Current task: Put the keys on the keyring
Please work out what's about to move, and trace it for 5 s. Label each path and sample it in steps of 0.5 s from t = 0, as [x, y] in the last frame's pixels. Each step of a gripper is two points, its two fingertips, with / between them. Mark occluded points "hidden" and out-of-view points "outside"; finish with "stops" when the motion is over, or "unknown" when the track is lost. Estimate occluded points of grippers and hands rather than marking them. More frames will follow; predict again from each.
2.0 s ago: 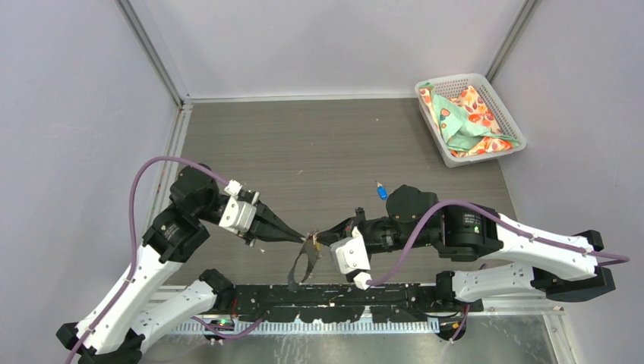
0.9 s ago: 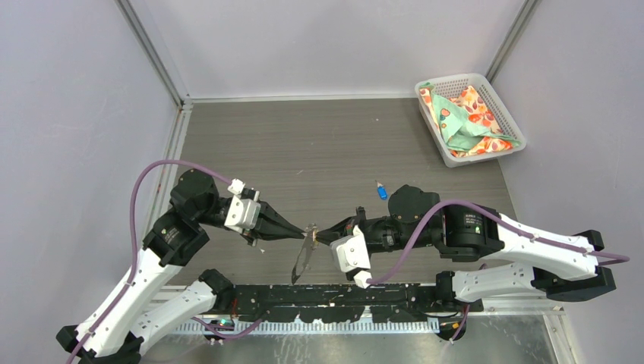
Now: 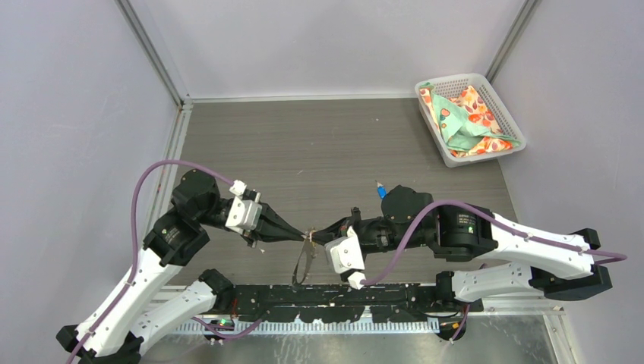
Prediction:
large flat metal keyring: [304, 259] [305, 259] [307, 259] [307, 260] [311, 255] [311, 248] [308, 248] [305, 247] [302, 242] [299, 237] [299, 230]
key with yellow tag: [310, 237] hidden hidden hidden hidden [305, 215] [307, 216] [303, 215] [293, 212] [290, 206] [290, 198]
robot's left gripper: [305, 235]/[305, 236] [305, 239]/[304, 239] [304, 241]/[304, 241] [303, 241]/[303, 242] [305, 235]/[305, 235] [306, 220]/[306, 221] [303, 223]/[303, 224] [301, 218]/[301, 219] [299, 219]/[299, 219] [295, 210]/[295, 211] [295, 201]/[295, 201]
robot's right gripper: [312, 237]/[312, 237] [307, 236]/[307, 236] [304, 232]/[304, 232] [300, 228]/[300, 228] [299, 225]/[297, 217] [297, 210]/[296, 193] [291, 213]/[286, 196] [293, 210]/[286, 188] [300, 200]/[296, 166] [311, 203]/[308, 175] [300, 203]/[298, 186]

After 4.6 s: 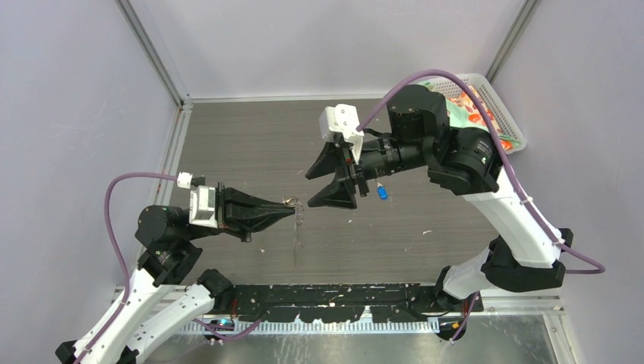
large flat metal keyring: [298, 233] [300, 229] [302, 226] [306, 229] [309, 233] [308, 239] [309, 248] [311, 257] [307, 256] [309, 249] [306, 240]
key with yellow tag: [289, 201] [290, 197] [291, 195] [295, 201] [298, 207] [303, 220] [301, 227] [299, 233] [294, 224] [293, 220] [296, 219]
robot's left gripper: [295, 206]/[295, 206] [295, 200]/[295, 201] [296, 197]/[297, 198] [297, 197]/[297, 198] [289, 198]/[293, 215] [294, 205]/[295, 221] [303, 217]/[300, 235] [298, 228]/[297, 234] stops
robot's right gripper: [308, 202]/[305, 177] [299, 203]/[297, 187] [294, 204]/[293, 193] [292, 198]/[292, 198] [300, 205]/[300, 205] [306, 220]/[306, 220] [303, 233]/[303, 233] [302, 233]/[302, 233] [300, 230]/[300, 230] [302, 221]/[302, 221] [297, 211]/[297, 211]

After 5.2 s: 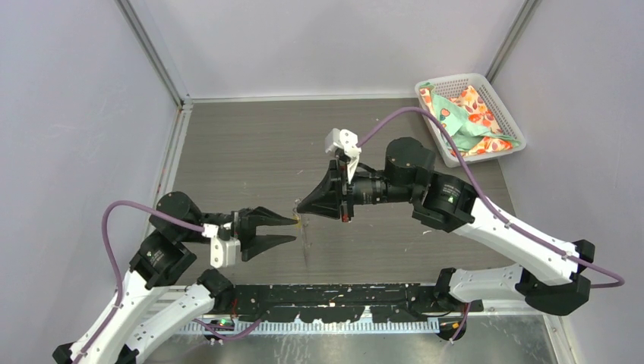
large flat metal keyring: [304, 235] [312, 238] [308, 240] [305, 239] [308, 241] [310, 242] [311, 242] [317, 244] [317, 241] [316, 237] [310, 232]
key with yellow tag: [298, 218] [301, 218] [299, 224] [299, 228] [302, 229] [304, 229] [305, 228] [313, 227] [308, 226] [304, 224] [306, 220]
robot's left gripper: [298, 222]/[297, 235] [289, 200]/[292, 218] [304, 206]/[304, 212] [304, 213]/[304, 214] [308, 214]/[308, 214] [308, 217]/[308, 217] [309, 215]/[309, 216] [305, 211]/[305, 219] [310, 208]/[309, 217] [309, 206]/[309, 215] [309, 207]/[309, 210]
robot's right gripper: [298, 206]/[298, 206] [306, 203]/[306, 203] [302, 210]/[302, 210] [304, 215]/[304, 202] [308, 215]/[308, 202] [313, 218]/[313, 212] [309, 214]/[309, 211] [317, 215]/[317, 215] [311, 211]/[311, 211] stops

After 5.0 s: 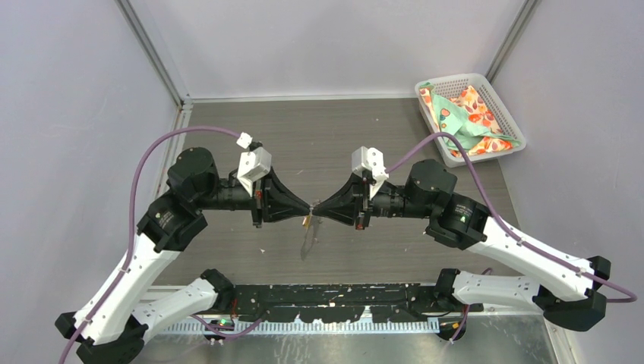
large flat metal keyring: [310, 231] [307, 236] [309, 240] [310, 239] [308, 244] [315, 241] [313, 238] [312, 238] [318, 225] [313, 218] [296, 217]
key with yellow tag: [306, 220] [306, 219] [306, 218] [306, 222] [305, 226] [306, 220] [307, 222] [312, 219] [315, 212] [314, 205] [315, 193]
robot's left gripper: [309, 208]/[309, 209] [310, 210]/[310, 210] [309, 211]/[309, 211] [309, 213]/[309, 213] [307, 204]/[306, 220] [302, 207]/[302, 215] [305, 212]/[305, 213] [312, 219]/[312, 220] [307, 212]/[304, 236] [244, 156]/[270, 169] [222, 172]/[249, 178]
robot's right gripper: [313, 209]/[313, 209] [310, 206]/[312, 191] [315, 217]/[316, 206] [311, 214]/[311, 208] [313, 216]/[313, 216] [311, 213]/[311, 213] [311, 212]/[311, 212] [311, 209]/[311, 209] [316, 195]/[316, 195] [318, 198]/[318, 198] [312, 190]/[313, 190]

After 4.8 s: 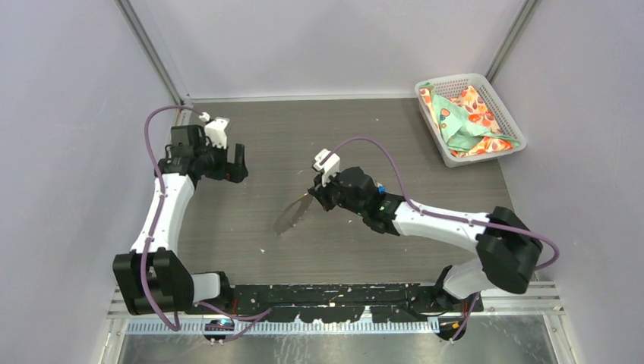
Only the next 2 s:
large flat metal keyring: [294, 213] [302, 226] stops
key with yellow tag: [309, 192] [326, 196] [332, 199] stops
robot's left gripper: [220, 167]/[247, 173] [229, 184]/[254, 190] [230, 178]/[254, 183] [230, 184]/[255, 187] [230, 174]/[256, 177]
robot's right gripper: [311, 190]/[311, 190] [328, 207]/[335, 202] [395, 169]/[425, 173] [437, 177]/[464, 189] [431, 174]/[457, 183]

